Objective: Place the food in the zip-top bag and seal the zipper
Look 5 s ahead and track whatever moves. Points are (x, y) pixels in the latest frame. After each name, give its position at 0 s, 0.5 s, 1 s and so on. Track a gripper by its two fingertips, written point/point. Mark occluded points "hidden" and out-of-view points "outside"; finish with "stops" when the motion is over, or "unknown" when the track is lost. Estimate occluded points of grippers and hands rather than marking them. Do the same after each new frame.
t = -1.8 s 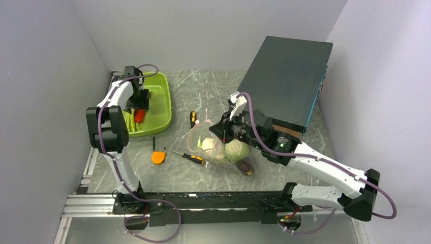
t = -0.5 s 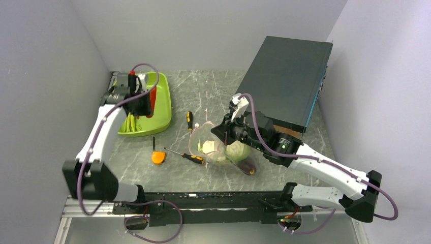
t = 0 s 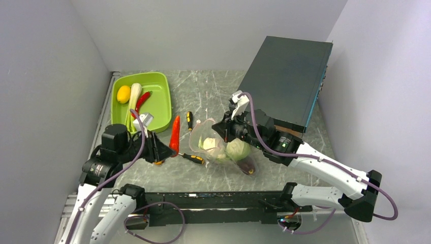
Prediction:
orange carrot: (175, 136) (190, 160) (201, 158) (207, 151) (215, 143) (216, 146) hidden hidden hidden hidden hidden
clear zip-top bag: (221, 146) (221, 148) (227, 151) (228, 150) (228, 148) (228, 148) stops
white cauliflower: (209, 144) (208, 146) (215, 156) (217, 157) (217, 155) hidden hidden (215, 154) stops
dark purple eggplant: (246, 165) (245, 166) (248, 165) (248, 164) (248, 162) (251, 160) stops
robot's left gripper: (172, 151)/(175, 152) (183, 174)/(186, 175) (197, 168)/(199, 168) (204, 156)/(206, 154) (210, 153)/(214, 150) (206, 153)/(215, 149) (175, 149)/(186, 150) (145, 127)/(164, 126) (131, 101)/(147, 98) (136, 94)/(150, 91) (140, 91)/(153, 86)
robot's right gripper: (213, 125)/(213, 125) (208, 130)/(208, 130) (209, 138)/(209, 137) (208, 142)/(209, 142) (209, 139)/(209, 139) (209, 138)/(209, 138) (216, 135)/(216, 135) (218, 138)/(218, 138) (215, 139)/(215, 139) stops

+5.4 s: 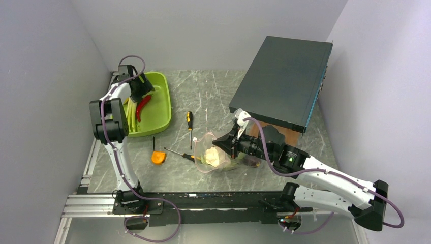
red chili pepper: (142, 107) (146, 111) (146, 111) (147, 112) (148, 112) (170, 112) (195, 126) (209, 132) (217, 147) (218, 148) (220, 151)
white cauliflower: (211, 156) (211, 158) (210, 158) (210, 159) (209, 159) (209, 153) (208, 151) (207, 154) (211, 161) (212, 162) (217, 164)
green cabbage: (237, 157) (235, 158) (234, 158) (234, 159) (233, 159) (234, 154) (232, 152) (228, 153) (221, 145) stops
dark purple eggplant: (252, 160) (250, 161) (249, 161) (249, 162) (248, 162) (246, 162) (243, 162) (239, 163) (235, 159) (236, 157) hidden
robot's left gripper: (143, 98)/(154, 91) (147, 105)/(160, 99) (142, 108)/(157, 106) (152, 112)/(156, 112) (145, 97)/(146, 97) (160, 96)/(162, 96) (199, 121)/(201, 123) (204, 119)/(213, 127) (199, 124)/(210, 131) (187, 145)/(196, 147) (191, 149)/(200, 152)
robot's right gripper: (213, 141)/(213, 141) (211, 142)/(211, 142) (212, 143)/(213, 143) (213, 144)/(213, 143) (213, 142)/(213, 142) (213, 132)/(213, 132) (214, 129)/(214, 129) (216, 128)/(216, 128) (219, 128)/(219, 128) (218, 129)/(218, 129) (216, 131)/(216, 131)

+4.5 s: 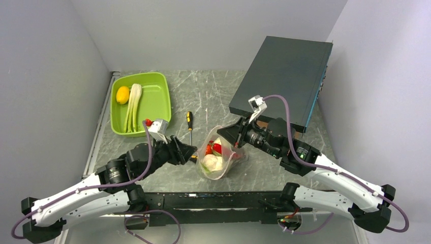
orange carrot: (210, 148) (215, 151) (215, 150) (214, 150) (213, 150) (212, 149) (205, 139) (196, 145) (188, 152) (182, 157) (181, 161)
red chili pepper: (218, 148) (220, 151) (223, 151) (223, 151) (223, 152) (223, 150) (222, 143) (216, 149) (209, 155) (204, 161) (203, 164)
clear zip-top bag: (220, 153) (222, 153) (222, 154) (221, 154) (221, 154) (220, 151) (216, 139) (209, 146) (203, 153) (198, 158) (196, 162)
white cauliflower: (212, 162) (217, 164) (217, 163) (217, 163) (217, 164) (216, 161) (210, 150) (202, 157) (195, 164) (190, 170) (188, 174)
green cabbage: (220, 144) (219, 144) (219, 143) (219, 143) (219, 145) (219, 143) (217, 139) (210, 145) (203, 152) (198, 158) (197, 163)
robot's left gripper: (187, 145)/(196, 147) (191, 149)/(200, 152) (192, 140)/(199, 162) (198, 142)/(199, 157) (202, 151)/(202, 162) (201, 153)/(201, 154) (203, 128)/(203, 129) (199, 133)/(199, 134) (191, 140)/(191, 141) (188, 143)/(188, 145) (189, 145)/(189, 146)
robot's right gripper: (218, 129)/(218, 129) (216, 131)/(217, 131) (221, 131)/(221, 131) (220, 131)/(220, 131) (218, 131)/(218, 131) (222, 131)/(223, 130) (232, 130)/(245, 121) (233, 139)/(247, 127) (227, 162)/(234, 145) (229, 169)/(233, 148) (231, 161)/(238, 141)

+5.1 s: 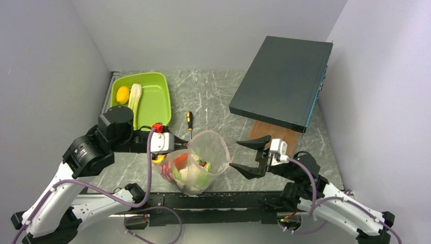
orange carrot: (181, 161) (188, 154) (177, 163) (186, 157) (207, 153) (215, 143) (212, 145) (210, 148) hidden hidden (188, 146)
red chili pepper: (203, 164) (208, 164) (199, 164) (208, 159) (224, 145) (237, 143) (229, 147) (221, 151) hidden hidden hidden
clear zip-top bag: (196, 162) (200, 162) (193, 163) (201, 160) (221, 150) (229, 151) (225, 155) (221, 158) (214, 161) (208, 156) (202, 154)
white cauliflower: (188, 175) (195, 169) (187, 176) (196, 169) (219, 158) (224, 156) (218, 158) (212, 161) (209, 166) hidden (195, 159)
green cabbage: (197, 164) (202, 156) (193, 164) (202, 155) (231, 153) (233, 154) (221, 159) (209, 164) (203, 168) (204, 166) (208, 164)
robot's left gripper: (188, 145)/(188, 146) (184, 145)/(184, 147) (183, 147)/(183, 148) (183, 146)/(183, 148) (192, 133)/(192, 134) (197, 136)/(197, 137) (197, 134)/(197, 135) (195, 135)/(195, 136) (191, 135)/(191, 136) (187, 132)/(187, 133) (187, 128)/(189, 138)
robot's right gripper: (229, 162)/(235, 142) (229, 173)/(231, 151) (224, 169)/(224, 155) (223, 160)/(223, 160) (251, 137)/(251, 136) (257, 150)/(261, 143) (226, 141)/(235, 118) (192, 140)/(205, 119) (183, 148)/(201, 129) (191, 147)/(203, 134) (201, 141)/(201, 141)

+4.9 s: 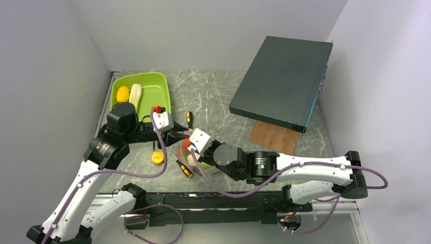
orange carrot: (187, 146) (200, 149) (203, 144) (204, 140) (201, 142) (199, 144) stops
clear zip-top bag: (200, 154) (214, 152) (216, 150) (217, 147) (215, 148) (213, 149) (214, 150) (215, 152) stops
white cauliflower: (193, 160) (214, 157) (214, 153) (213, 150) (211, 152) (209, 154) (208, 156) stops
green cabbage: (205, 165) (225, 158) (225, 156) (223, 154) (221, 155) (220, 157) (219, 158) stops
yellow and black screwdriver: (180, 162) (180, 162) (176, 165) (172, 167) stops
robot's left gripper: (188, 130)/(189, 136) (189, 123)/(194, 142) (196, 127)/(197, 148) (200, 128)/(201, 137) (199, 126)/(201, 132) (200, 129)/(200, 129) (201, 131)/(201, 131) (201, 133)/(201, 133) stops
robot's right gripper: (200, 141)/(200, 141) (212, 141)/(212, 141) (212, 141)/(212, 141) (215, 135)/(215, 135) (213, 135)/(213, 135) (212, 137)/(212, 136) (199, 131)/(202, 124) (196, 133)/(196, 129) (197, 133)/(198, 128) (198, 133)/(200, 124) (197, 132)/(198, 129)

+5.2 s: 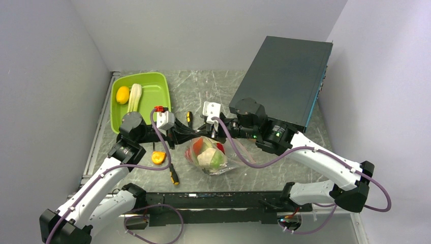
orange carrot: (198, 145) (198, 142) (197, 140) (197, 139) (197, 137) (196, 136) (195, 135) (195, 135) (193, 136) (192, 137) (193, 142)
red chili pepper: (220, 148) (220, 145) (220, 143) (219, 142) (218, 141) (215, 142) (213, 142) stops
clear zip-top bag: (215, 154) (213, 149) (211, 146) (211, 144) (211, 142) (209, 143) (207, 144) (207, 144) (205, 143) (204, 144) (207, 150)
white cauliflower: (206, 157) (206, 154) (205, 151) (204, 149) (202, 148) (198, 148) (195, 148) (195, 148) (195, 149) (196, 151) (198, 157)
green cabbage: (217, 159) (216, 155) (215, 152) (213, 150) (211, 149) (207, 149) (203, 150) (203, 150) (203, 150) (205, 151) (207, 155)
robot's left gripper: (201, 135)/(201, 135) (197, 130)/(197, 130) (187, 119)/(187, 119) (182, 115)/(182, 115) (182, 116)/(182, 116) (185, 118)/(185, 118) (184, 116)/(184, 116) (184, 116)/(184, 116) (184, 116)/(184, 116) (169, 111)/(180, 130) (212, 123)/(211, 148)
robot's right gripper: (197, 132)/(198, 130) (205, 132)/(205, 130) (225, 136)/(225, 135) (241, 143)/(242, 141) (239, 151)/(246, 139) (224, 142)/(235, 128) (232, 146)/(244, 134) (225, 152)/(235, 136) (220, 146)/(223, 142) (215, 140)/(215, 140) (214, 144)/(214, 144)

